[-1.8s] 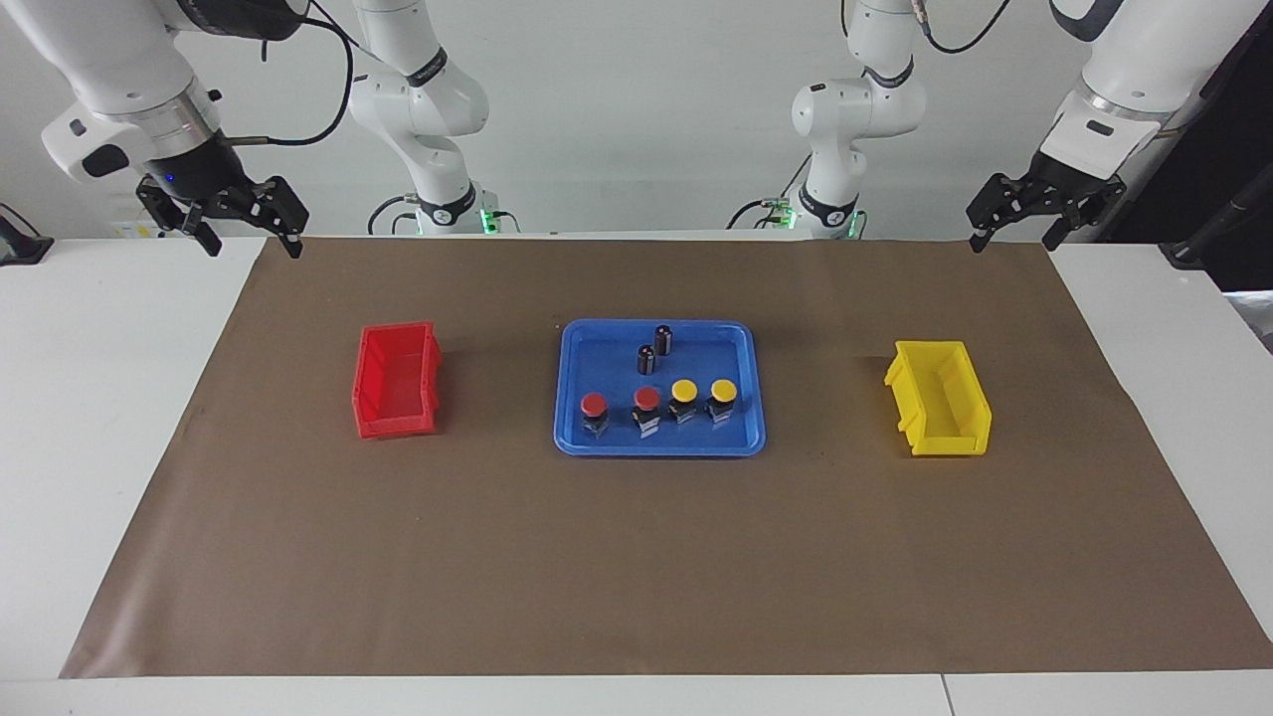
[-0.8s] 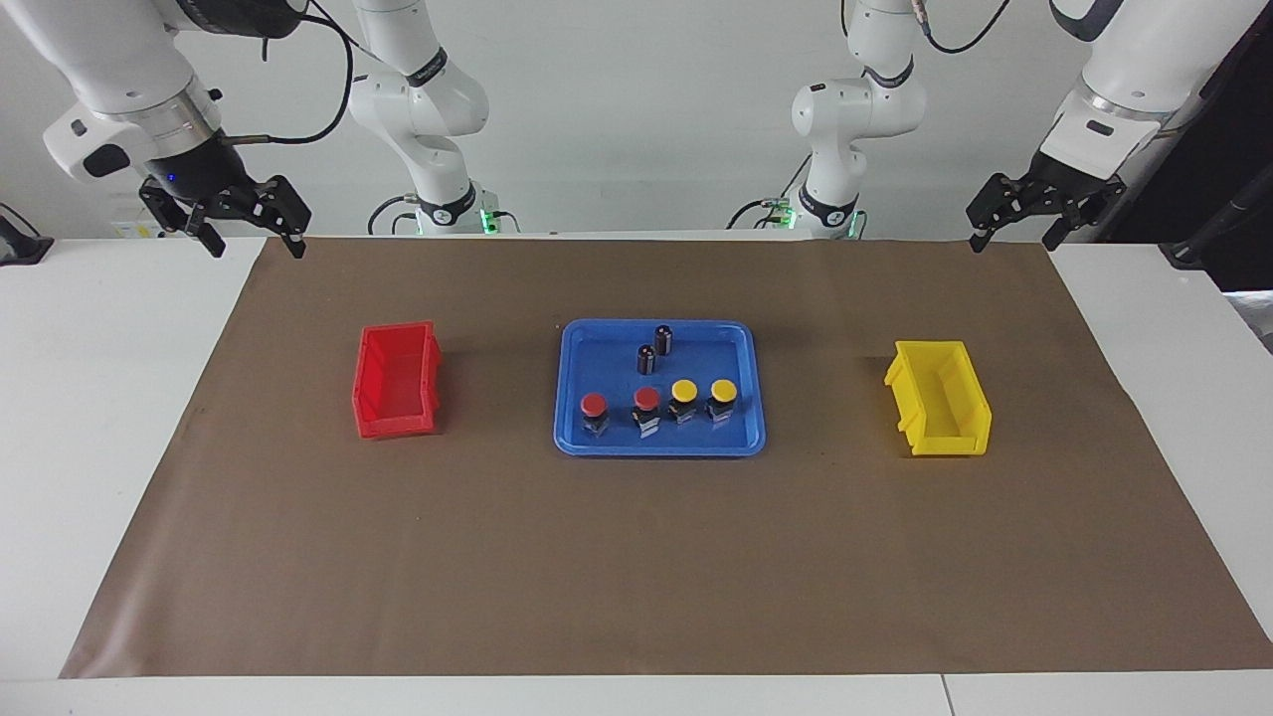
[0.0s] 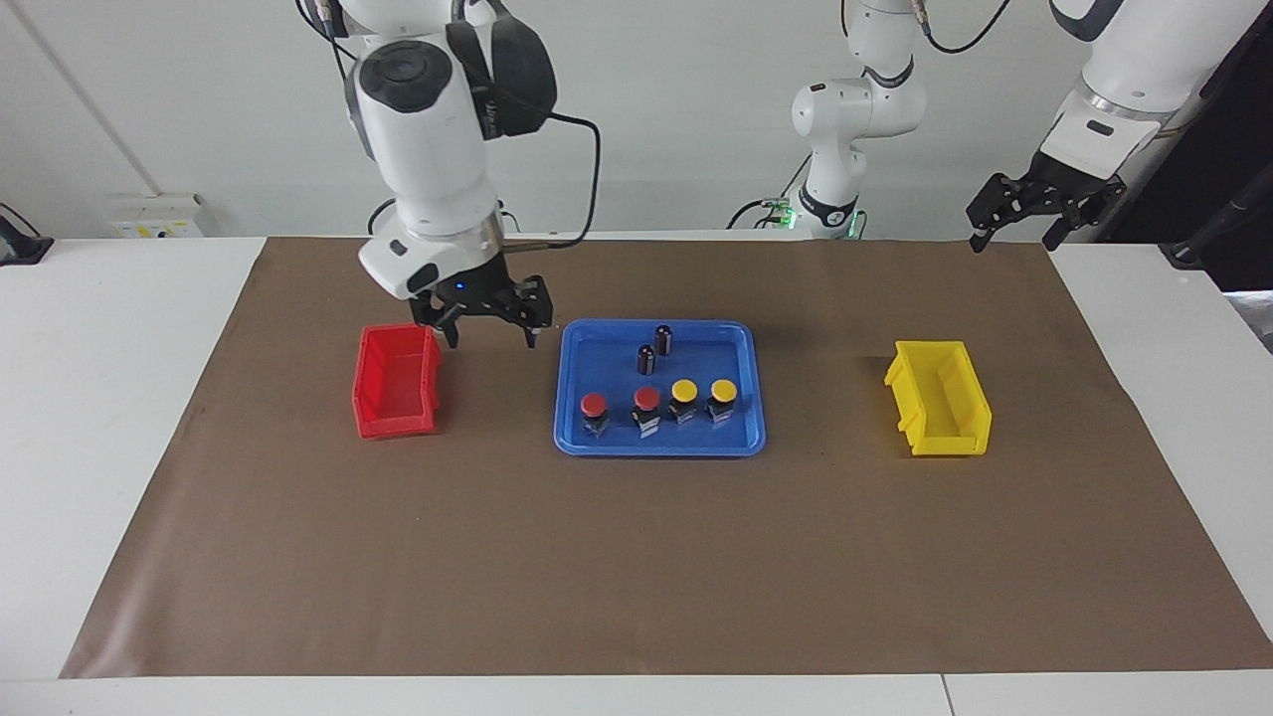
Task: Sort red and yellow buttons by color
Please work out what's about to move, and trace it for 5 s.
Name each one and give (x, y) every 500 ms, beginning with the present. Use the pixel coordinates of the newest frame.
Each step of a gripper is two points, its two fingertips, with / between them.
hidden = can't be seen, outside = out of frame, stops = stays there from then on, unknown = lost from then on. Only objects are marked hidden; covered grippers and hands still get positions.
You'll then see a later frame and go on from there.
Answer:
red push button: (593, 412) (593, 412) (593, 412) (593, 412) (593, 412) (593, 412) (588, 407) (475, 374) (408, 363) (389, 364) (394, 366)
robot's left gripper: (980, 248)/(1048, 245) (980, 248)/(1048, 245) (980, 248)/(1048, 245) (980, 247)/(1048, 245) (982, 244)/(1050, 242) (998, 243)/(1064, 239) (998, 243)/(1064, 239) (916, 301)/(972, 295) (768, 363)/(817, 356) (721, 379)/(767, 372) (706, 384)/(751, 377)
robot's right gripper: (459, 344)/(530, 344) (566, 405)/(627, 405) (571, 414)/(625, 413) (572, 419)/(620, 418) (572, 417)/(616, 416) (574, 415)/(613, 415) (580, 414)/(605, 413) (465, 374)/(493, 370) (367, 356)/(394, 350) (368, 364)/(394, 359) (379, 365)/(404, 360)

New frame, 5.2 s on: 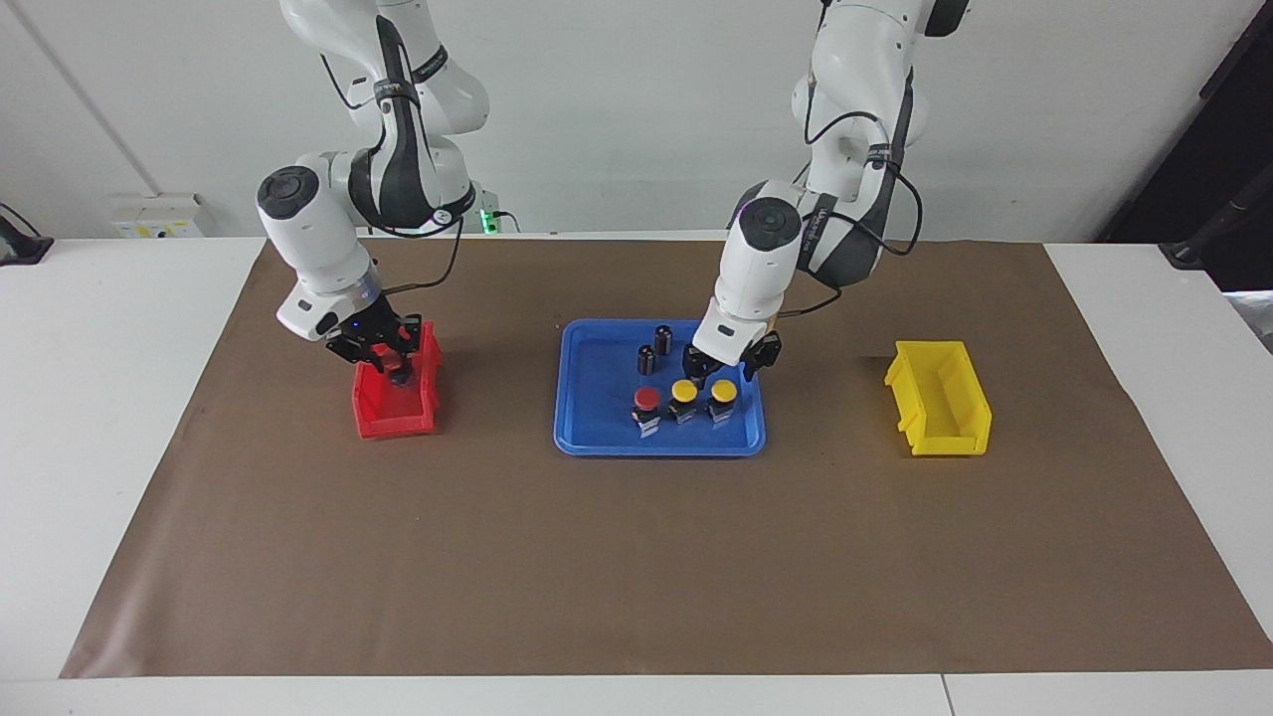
yellow push button: (722, 400) (722, 400) (722, 400) (743, 378) (865, 367) (939, 366) (950, 374) (936, 378) stops
robot's left gripper: (701, 387)/(744, 380) (704, 396)/(739, 389) (712, 399)/(735, 394) (725, 380)/(747, 373) (862, 357)/(888, 354) (953, 357)/(980, 358) (949, 366)/(973, 367) (929, 374)/(952, 374) stops
robot's right gripper: (383, 371)/(407, 366) (388, 370)/(412, 365) (389, 369)/(412, 364) (379, 369)/(414, 362) (365, 358)/(404, 349) (516, 360)/(565, 355) (612, 386)/(658, 383) (635, 403)/(677, 399) (628, 411)/(668, 406) stops

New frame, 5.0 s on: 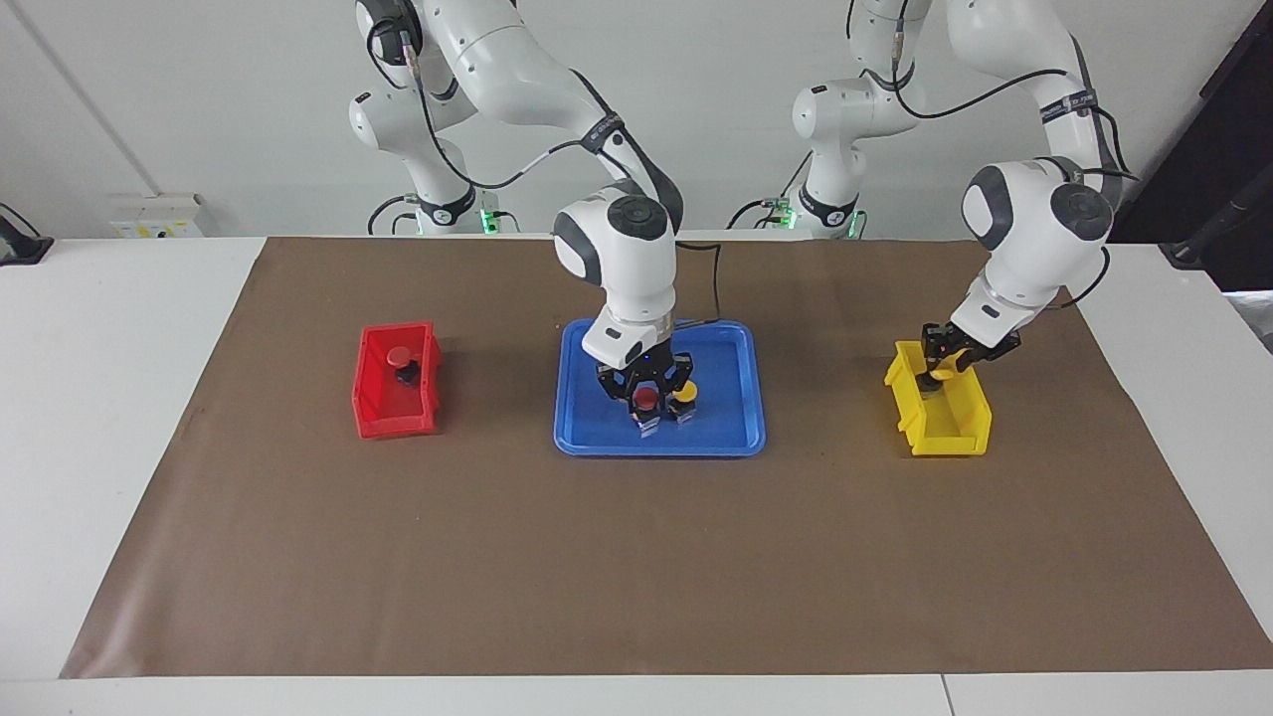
red push button: (646, 410) (635, 404) (494, 377) (384, 376) (385, 384) (391, 390) stops
yellow push button: (682, 400) (682, 400) (682, 400) (682, 400) (682, 400) (682, 400) (755, 394) (880, 383) (992, 376) (989, 392) (968, 402)
robot's left gripper: (932, 369)/(959, 370) (938, 360)/(970, 361) (928, 311)/(989, 310) (706, 349)/(758, 339) (674, 405)/(722, 391) (661, 400)/(704, 387) (673, 399)/(694, 391) (798, 373)/(823, 365) (989, 366)/(1015, 364) (976, 391)/(1001, 389) (960, 396)/(985, 394)
robot's right gripper: (631, 411)/(660, 408) (629, 409)/(654, 406) (477, 379)/(506, 376) (364, 379)/(392, 374) (367, 390)/(393, 385) (378, 395)/(403, 391) (381, 394)/(405, 390) (376, 396)/(409, 391) (364, 385)/(400, 379) (307, 328)/(376, 319) (237, 268)/(311, 266)

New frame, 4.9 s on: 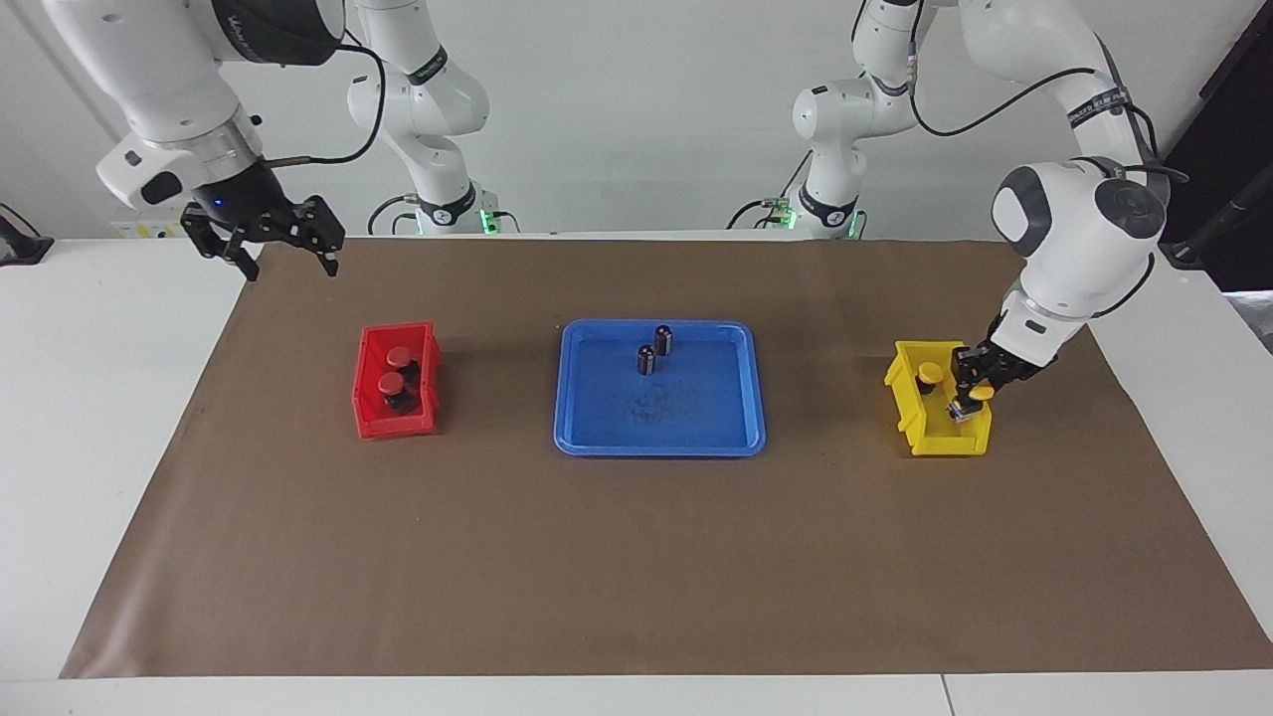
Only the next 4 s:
yellow push button: (971, 402) (958, 404) (941, 406) stops
robot's left gripper: (964, 394)/(990, 392) (951, 398)/(975, 396) (932, 402)/(955, 400) (931, 403)/(955, 402) (933, 404)/(957, 403) (933, 405)/(958, 403) (937, 405)/(966, 403) (960, 367)/(1009, 365) (987, 256)/(1057, 255)
robot's right gripper: (257, 276)/(331, 272) (229, 267)/(302, 266) stops

